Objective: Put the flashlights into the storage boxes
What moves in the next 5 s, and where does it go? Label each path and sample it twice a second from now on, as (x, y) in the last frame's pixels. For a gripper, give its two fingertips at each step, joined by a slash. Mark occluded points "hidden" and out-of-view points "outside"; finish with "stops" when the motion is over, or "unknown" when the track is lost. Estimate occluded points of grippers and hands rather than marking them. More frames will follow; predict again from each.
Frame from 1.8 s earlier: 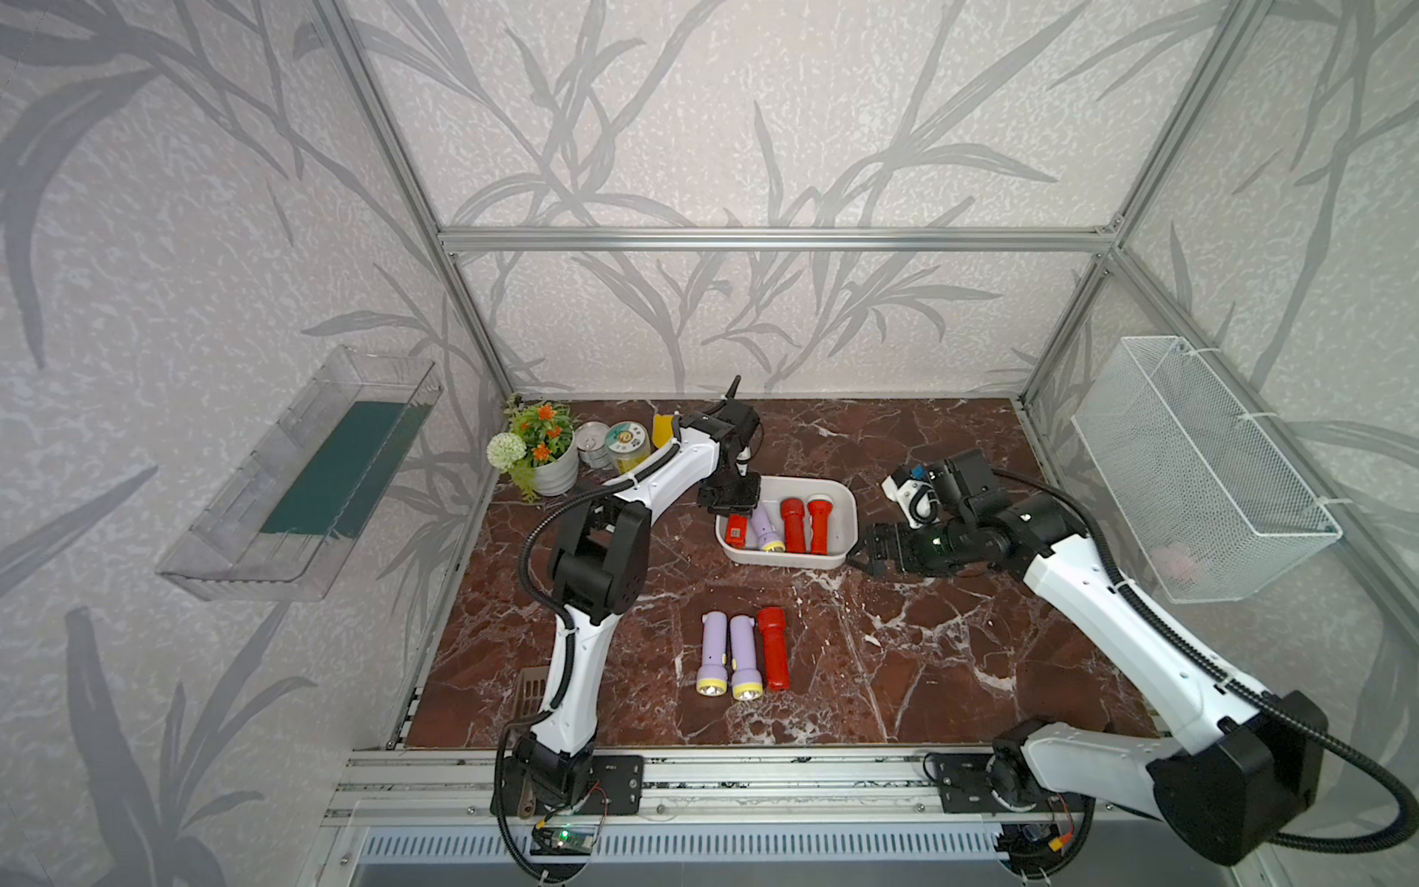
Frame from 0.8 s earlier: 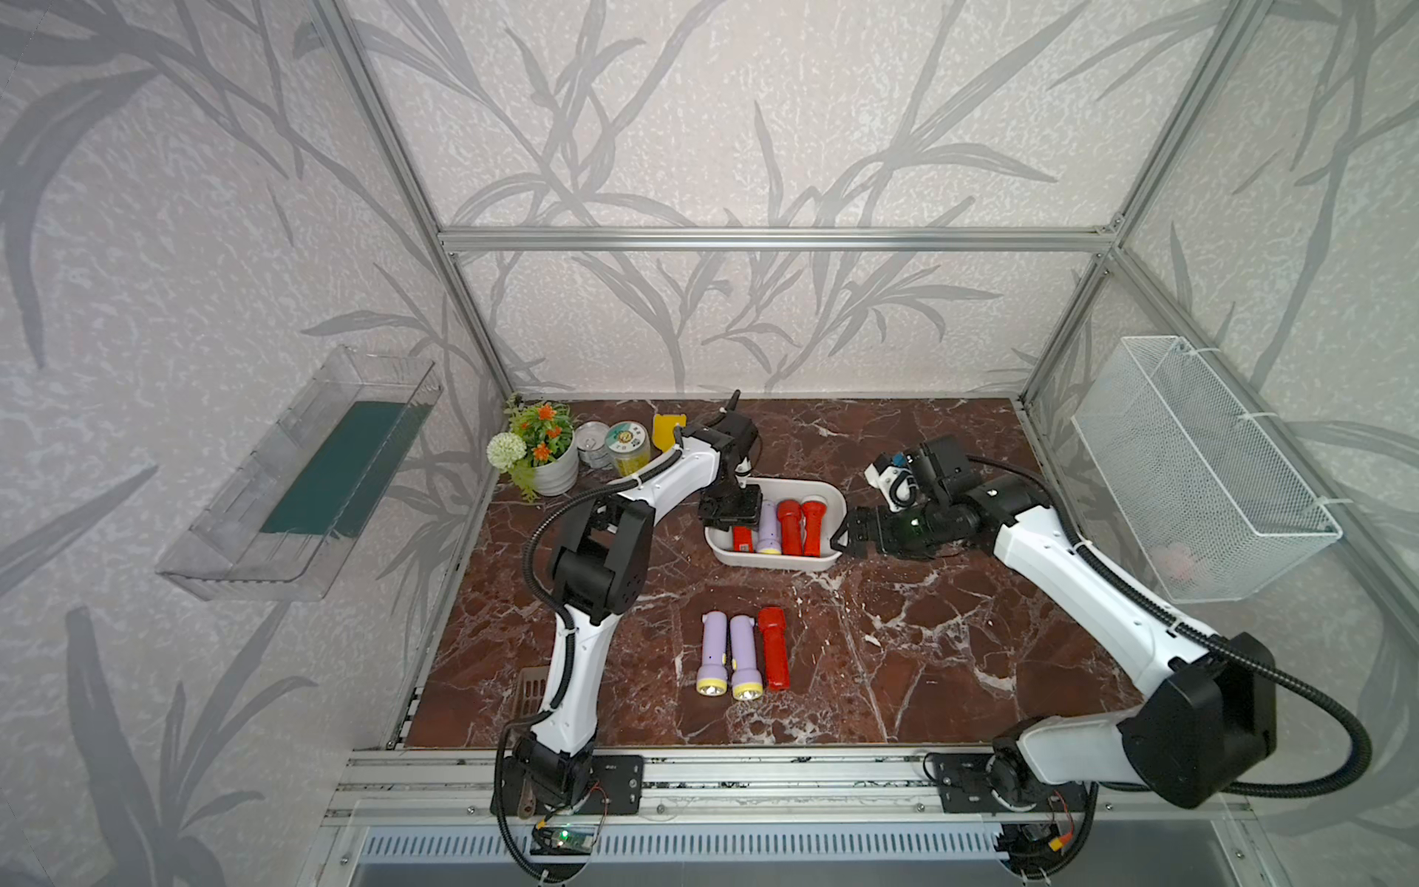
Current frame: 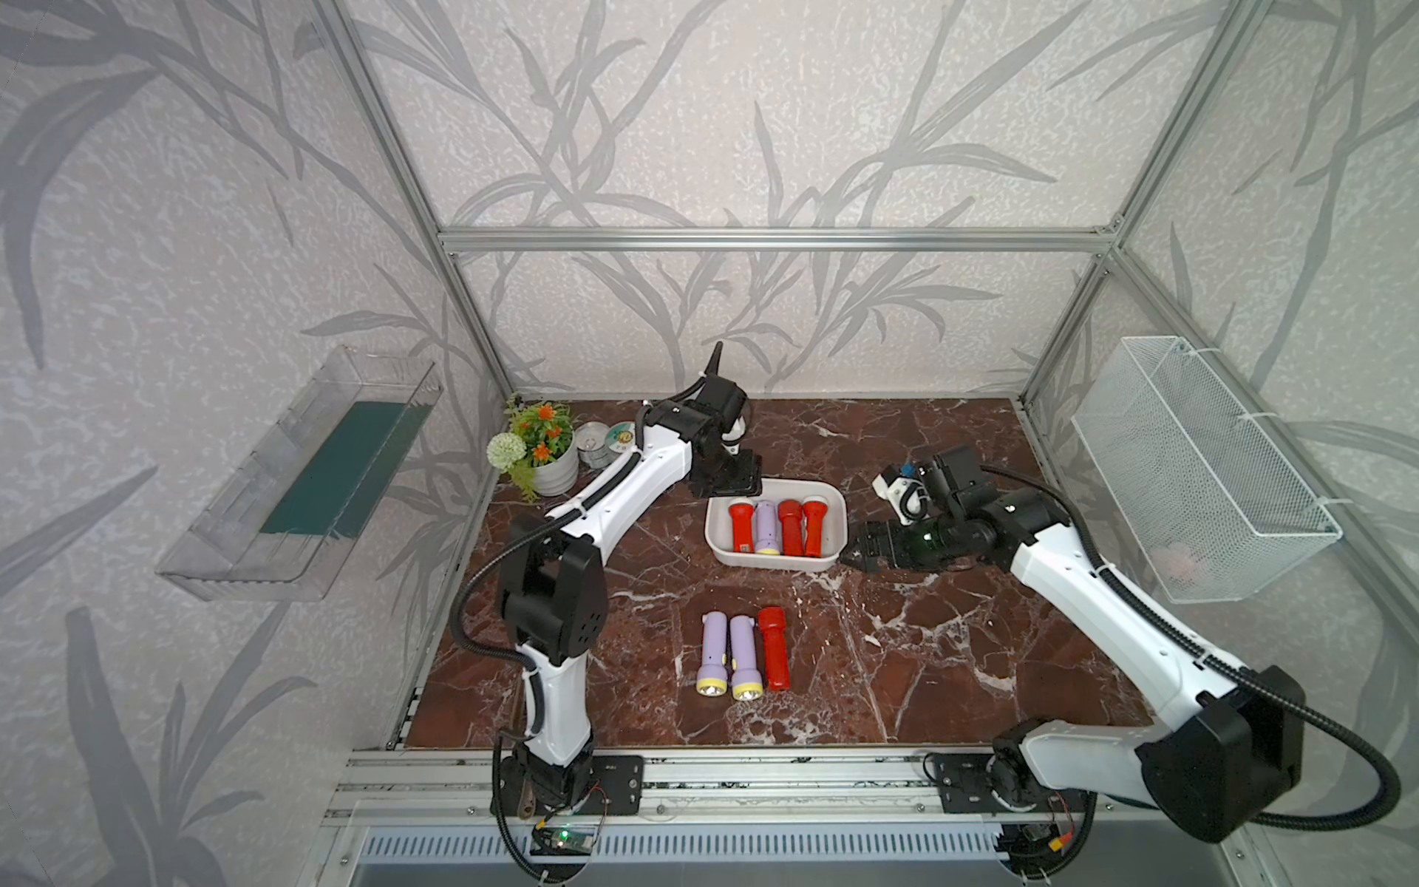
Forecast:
purple flashlight: (712, 654) (712, 654) (712, 654) (712, 654) (712, 654) (709, 654) (705, 654) (734, 592) (747, 541) (744, 524) (738, 517)
left gripper: (714, 492)/(756, 492) (679, 581)/(724, 581) (671, 632)/(718, 632) (682, 647)/(727, 647) (684, 652)/(727, 652) (688, 654)/(724, 654) (692, 654)/(718, 654) (721, 590)/(747, 592) (734, 537)/(763, 541) (731, 520)/(759, 523) (727, 512)/(754, 514)
right gripper: (840, 557)/(871, 572) (833, 583)/(865, 596) (818, 598)/(851, 612) (813, 608)/(846, 624) (817, 609)/(850, 625) (818, 610)/(851, 625) (818, 610)/(851, 625) (823, 608)/(854, 623) (825, 581)/(858, 599) (818, 555)/(851, 572) (812, 537)/(845, 554)

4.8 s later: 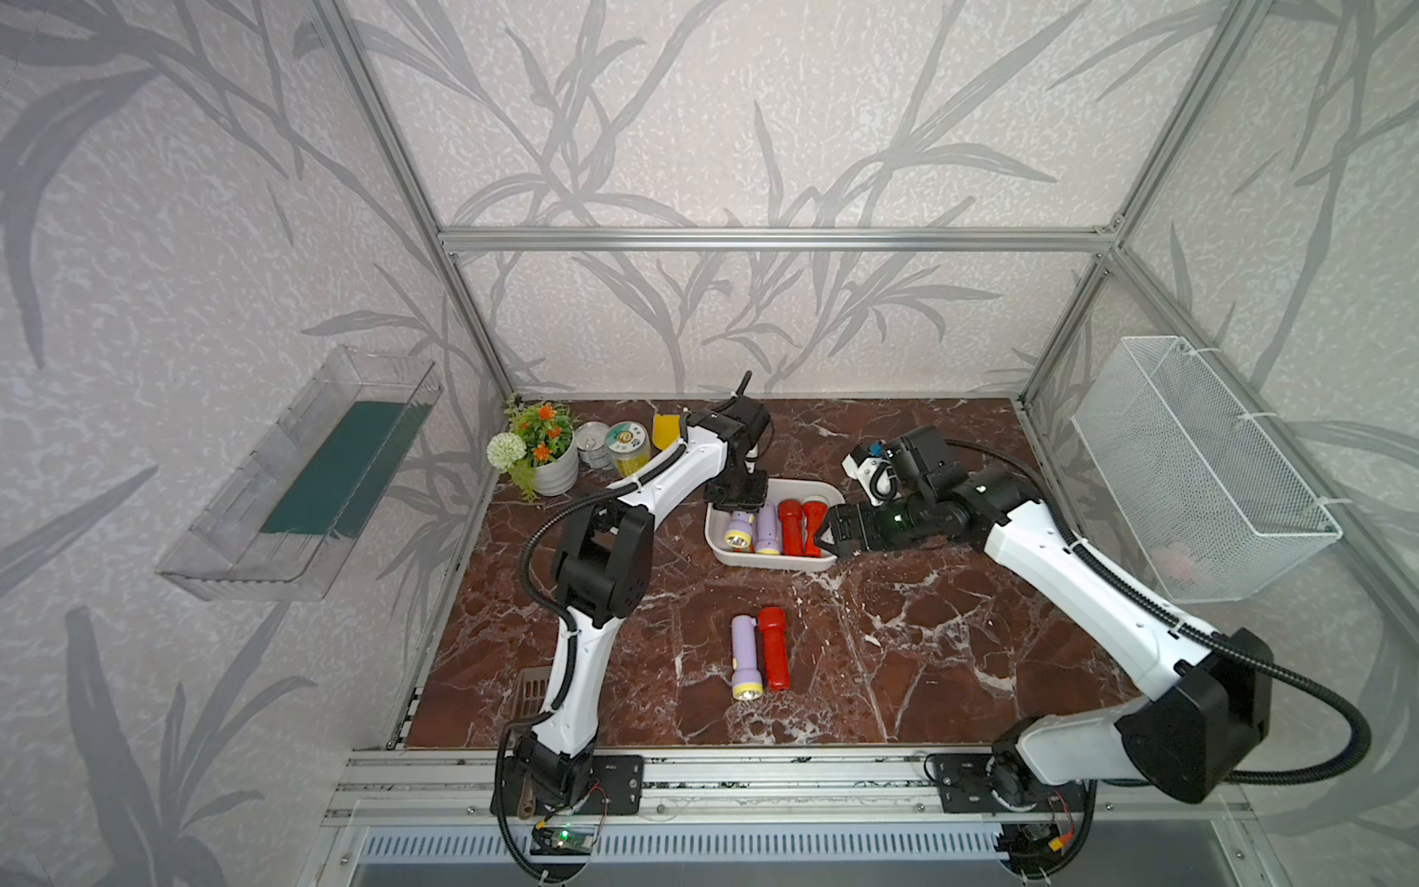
purple flashlight: (745, 659) (745, 659) (745, 659) (745, 659) (745, 659) (745, 659) (745, 659) (735, 659) (731, 659) (745, 641) (756, 574)
left gripper: (730, 510)/(756, 512) (723, 514)/(754, 517) (718, 499)/(759, 500) (701, 524)/(747, 524) (700, 588)/(748, 588) (713, 633)/(762, 633) (722, 656)/(768, 656) (718, 662)/(752, 664) (718, 663)/(745, 665) (730, 648)/(758, 650) (743, 579)/(769, 581)
right gripper: (814, 539)/(847, 557) (812, 537)/(845, 554) (820, 538)/(851, 556) (827, 548)/(858, 565) (828, 564)/(860, 580) (828, 579)/(861, 593) (832, 589)/(865, 604) (835, 594)/(868, 609) (837, 594)/(871, 610) (838, 594)/(871, 610) (845, 585)/(876, 601)

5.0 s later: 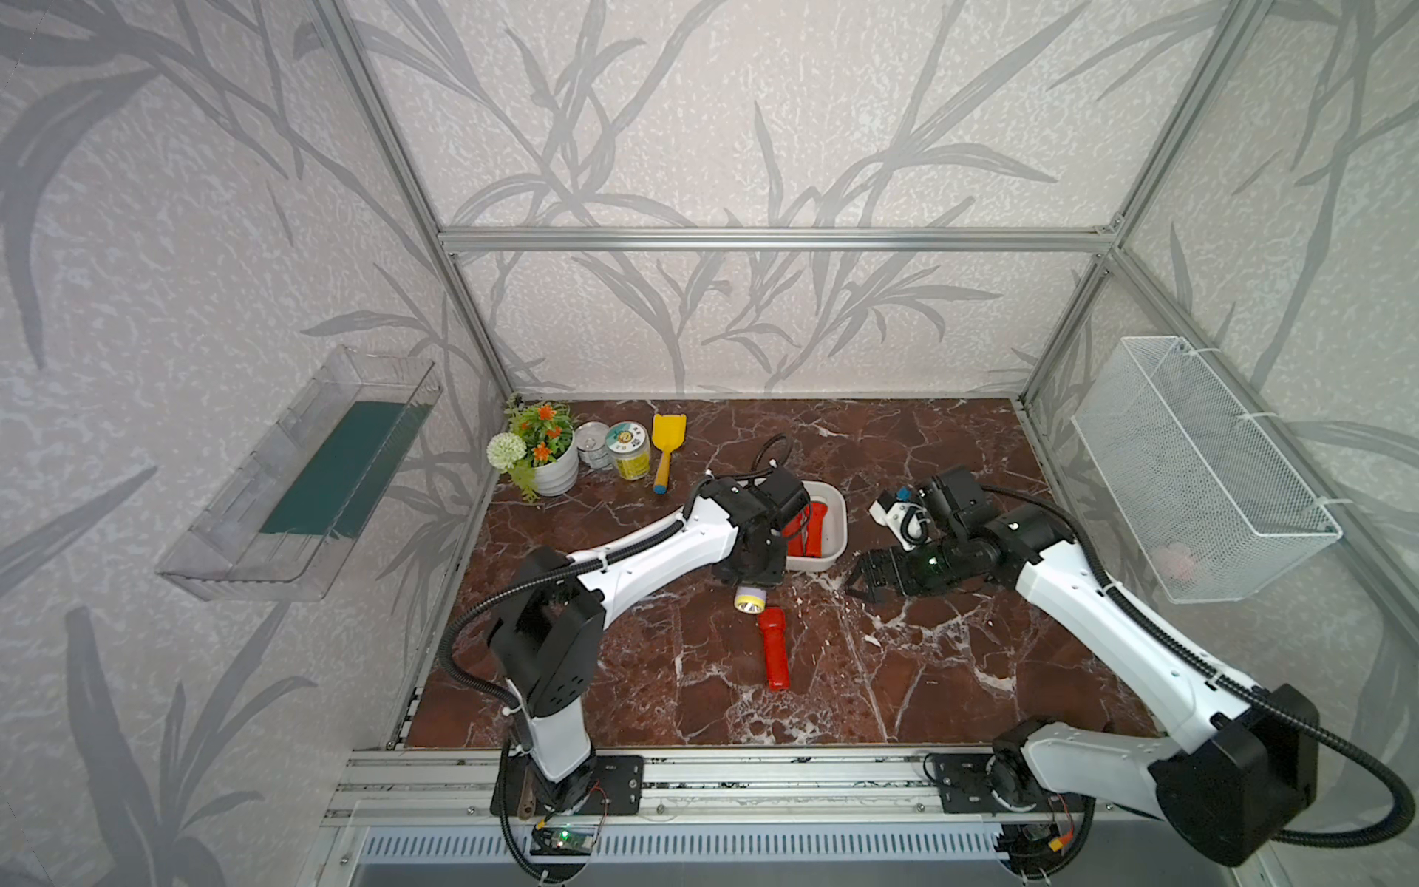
purple flashlight: (756, 574) (759, 539) (761, 515) (761, 524) stops
left gripper: (743, 579)/(769, 581) (745, 542)/(772, 544) (748, 517)/(775, 519) (746, 524)/(781, 527) (741, 520)/(792, 522) (727, 535)/(776, 536) (702, 562)/(747, 562) (676, 584)/(720, 584) (666, 585)/(711, 585) (659, 579)/(703, 579) (651, 577)/(696, 577)
right gripper: (845, 585)/(876, 601) (840, 561)/(871, 575) (836, 541)/(867, 554) (836, 537)/(867, 550) (838, 537)/(869, 550) (846, 574)/(879, 588) (830, 618)/(864, 631) (792, 644)/(828, 650) (771, 643)/(808, 645) (762, 646)/(800, 647) (763, 650)/(796, 648)

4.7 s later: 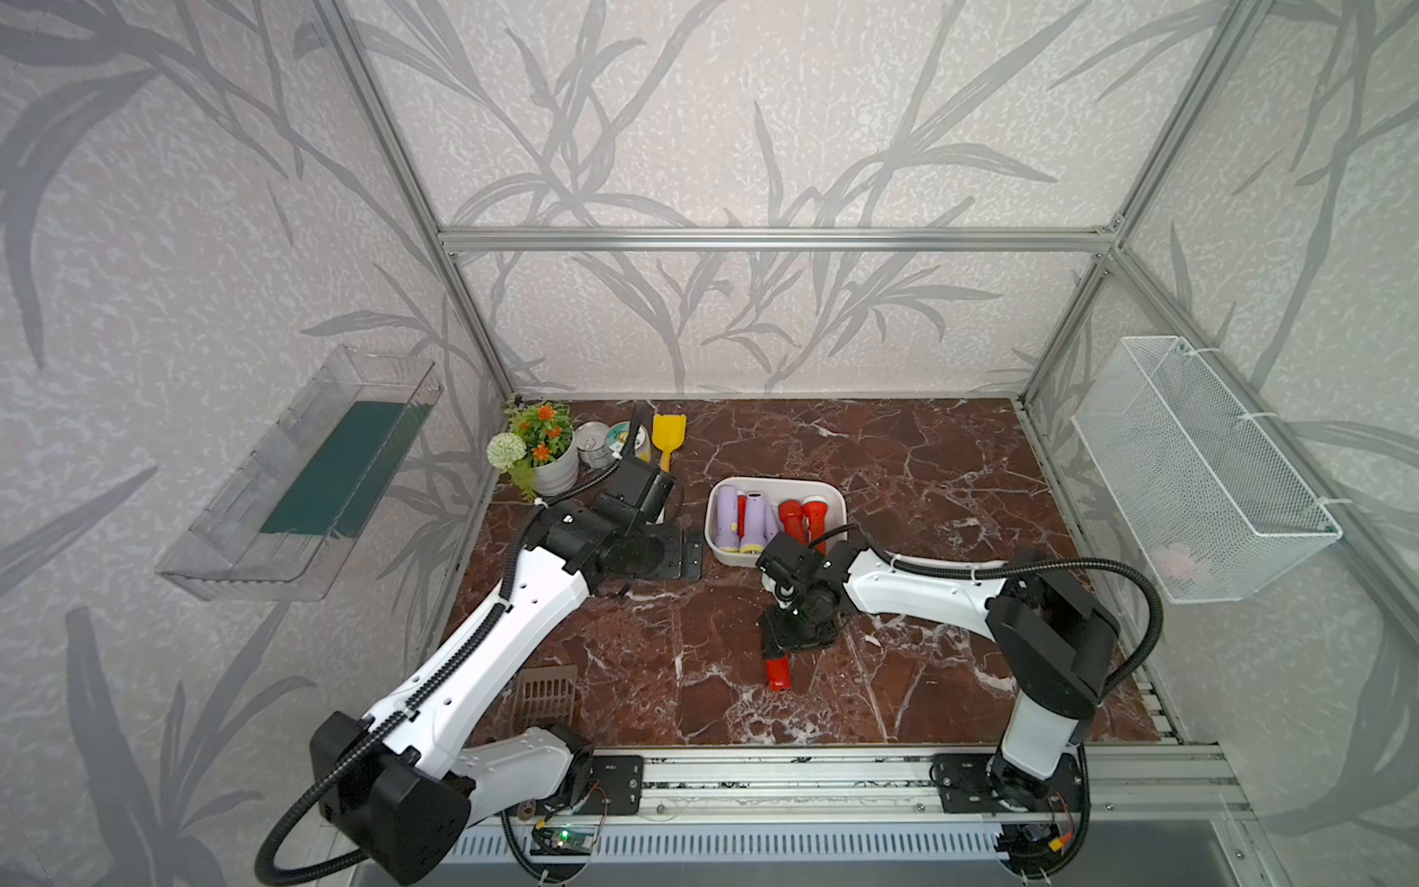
red flashlight: (774, 648) (778, 648) (783, 640) (785, 604) (795, 534) (789, 521) stops
left gripper: (654, 577)/(698, 577) (650, 577)/(694, 577) (648, 572)/(693, 572) (655, 558)/(700, 558) (671, 533)/(716, 533) (681, 501)/(725, 501) (683, 495)/(727, 495) (683, 492)/(727, 490) (674, 507)/(718, 505) (661, 537)/(703, 537) (640, 574)/(682, 572)
right gripper: (760, 650)/(798, 650) (765, 650)/(794, 648) (769, 645)/(798, 640) (772, 608)/(801, 604) (782, 536)/(810, 534) (776, 521)/(803, 519) (774, 523)/(803, 519) (783, 514)/(823, 519) (836, 578)/(868, 591) (878, 630)/(905, 650) (874, 620)/(899, 641)

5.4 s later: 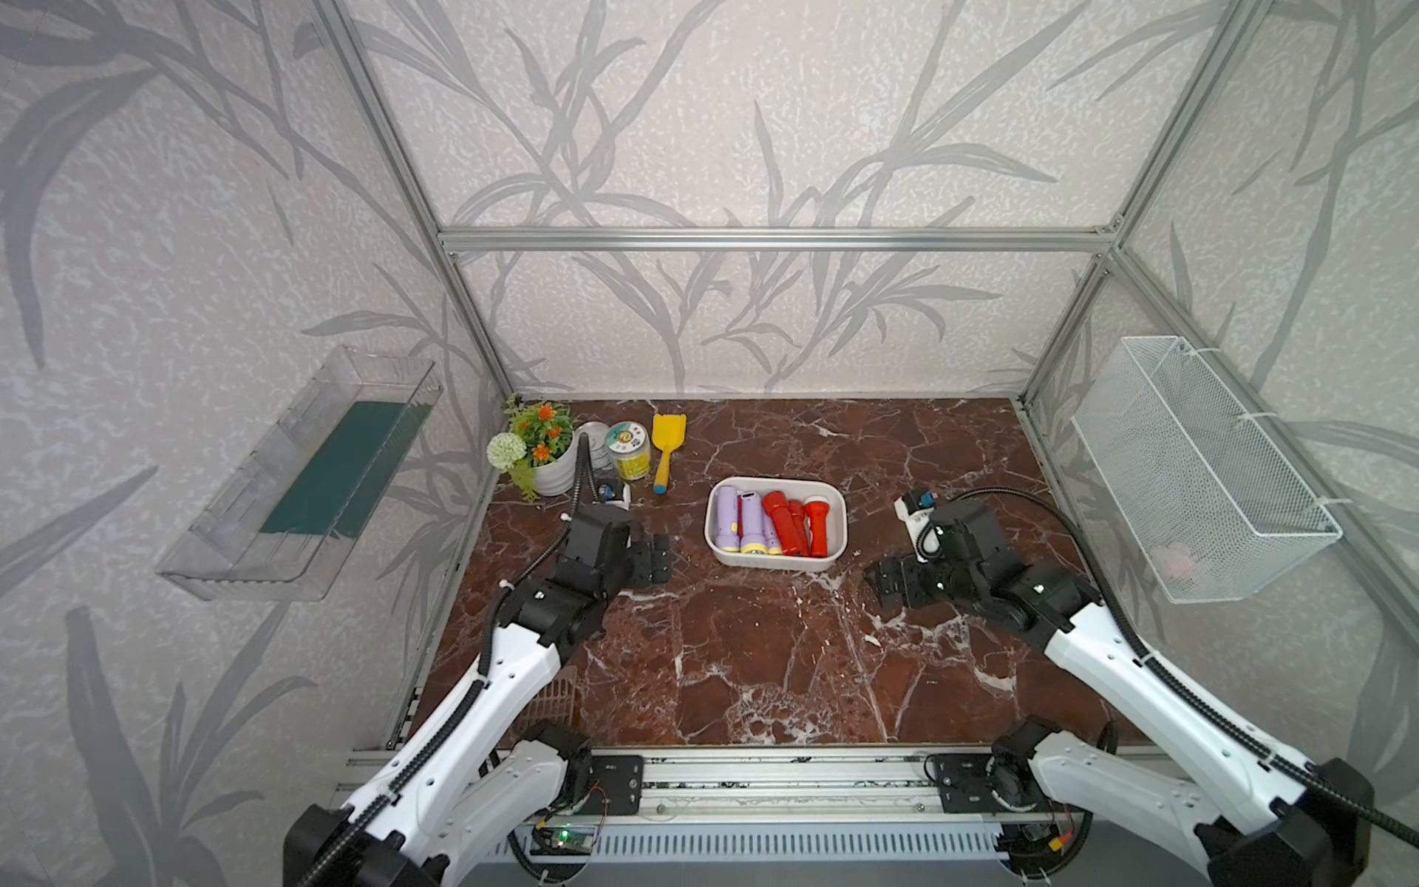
left gripper: (630, 583)/(670, 579) (607, 568)/(647, 563) (590, 561)/(630, 554) stops
right gripper: (865, 581)/(885, 608) (871, 554)/(885, 581) (902, 537)/(911, 561) stops

